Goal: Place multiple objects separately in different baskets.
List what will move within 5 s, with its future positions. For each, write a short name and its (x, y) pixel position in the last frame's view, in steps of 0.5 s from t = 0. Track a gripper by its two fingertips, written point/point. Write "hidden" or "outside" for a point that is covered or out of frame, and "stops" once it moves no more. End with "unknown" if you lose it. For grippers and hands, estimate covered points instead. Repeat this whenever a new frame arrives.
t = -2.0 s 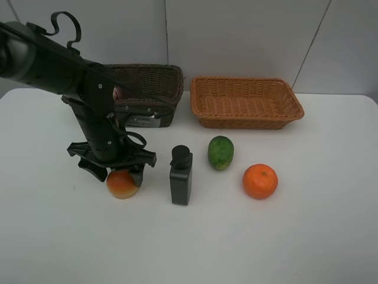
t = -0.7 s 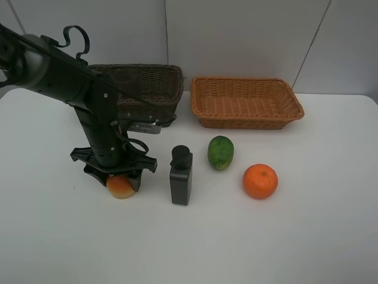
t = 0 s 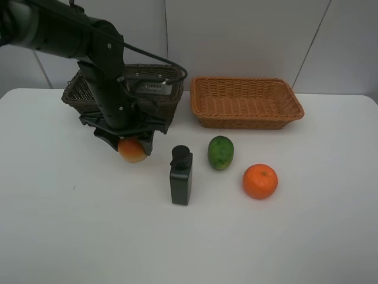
orange-red peach: (133, 149) (153, 128) (173, 108) (194, 87) (208, 87) (212, 88) (213, 88) (215, 86) (215, 94) (215, 103) (215, 103)
left gripper: (117, 151)/(149, 155) (138, 130)/(168, 135) (158, 110)/(188, 114) (179, 90)/(208, 94) (194, 89)/(221, 93) (198, 90)/(224, 95) (199, 89)/(225, 95) (201, 86)/(227, 93) (198, 87)/(226, 95) (195, 87)/(226, 96) (195, 73)/(229, 82)

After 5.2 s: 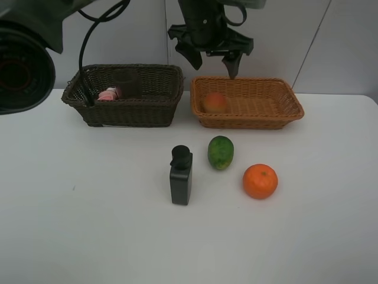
left gripper: (197, 70)/(232, 79) (214, 68)/(257, 72) (198, 90)/(243, 95) (181, 113)/(229, 117) (166, 127)/(216, 133) (156, 135)/(204, 143) (152, 148)/(200, 157) (153, 160)/(199, 169) (159, 168)/(203, 177) (160, 173)/(203, 184) (164, 175)/(198, 184)

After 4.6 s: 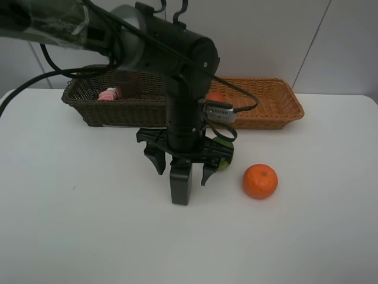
dark rectangular bottle: (181, 175) (181, 175) (178, 174) (178, 174) (179, 169) (185, 154) (192, 141) (189, 108) (159, 83) (137, 65) (144, 70)
left gripper: (161, 175)/(203, 185) (165, 175)/(197, 183) (167, 176)/(188, 181) (167, 177)/(188, 181) (167, 171)/(189, 176) (172, 154)/(195, 159) (179, 140)/(202, 145) (174, 107)/(198, 111) (146, 82)/(169, 86) (126, 64)/(148, 67) (132, 69)/(153, 71)

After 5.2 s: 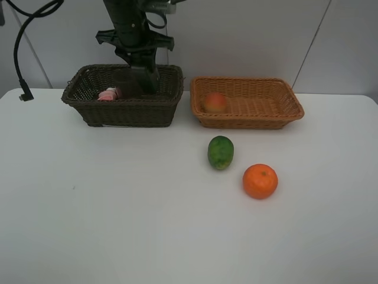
dark rectangular bottle: (145, 71) (147, 71) (148, 74) (149, 78) (150, 82) stops
left gripper: (133, 70)/(153, 73) (135, 70)/(155, 73) (136, 72)/(156, 76) (137, 73)/(156, 78) (136, 71)/(159, 78) (129, 60)/(156, 68) (79, 35)/(110, 47) (3, 7)/(39, 24) outside outside outside

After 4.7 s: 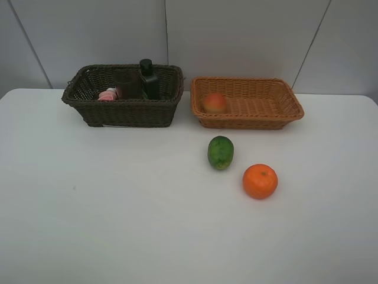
right gripper: outside outside outside outside outside outside outside outside outside (287, 91)/(337, 90) (211, 111)/(256, 105)

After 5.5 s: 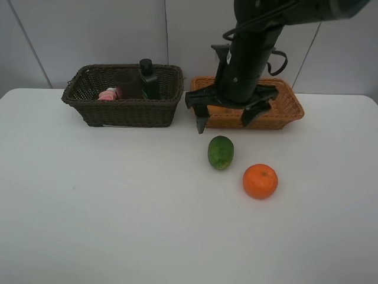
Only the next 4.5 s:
green oval fruit: (221, 153) (221, 153) (221, 153) (221, 153) (221, 153) (221, 153) (223, 150) (227, 136) (236, 106) (243, 79)
right gripper: (200, 133)/(243, 126) (200, 148)/(243, 144) (204, 152)/(244, 147) (202, 158)/(241, 154) (204, 161)/(237, 158) (206, 162)/(234, 159) (208, 160)/(235, 157) (211, 146)/(241, 142) (219, 115)/(250, 110) (226, 88)/(258, 82)

